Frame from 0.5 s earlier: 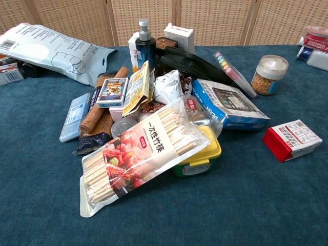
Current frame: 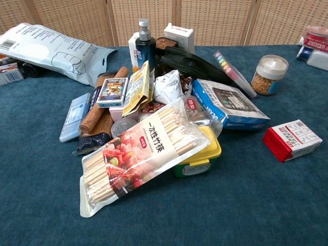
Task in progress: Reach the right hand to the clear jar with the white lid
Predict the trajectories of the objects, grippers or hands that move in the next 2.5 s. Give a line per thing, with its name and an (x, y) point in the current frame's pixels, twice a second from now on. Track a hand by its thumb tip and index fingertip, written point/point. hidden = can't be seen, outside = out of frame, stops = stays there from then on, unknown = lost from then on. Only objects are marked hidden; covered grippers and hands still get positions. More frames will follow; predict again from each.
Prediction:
right robot hand: outside (310, 95)/(303, 45) (283, 86)/(281, 45) (265, 84)/(264, 48) (264, 79)/(266, 51) (268, 71)/(270, 50)

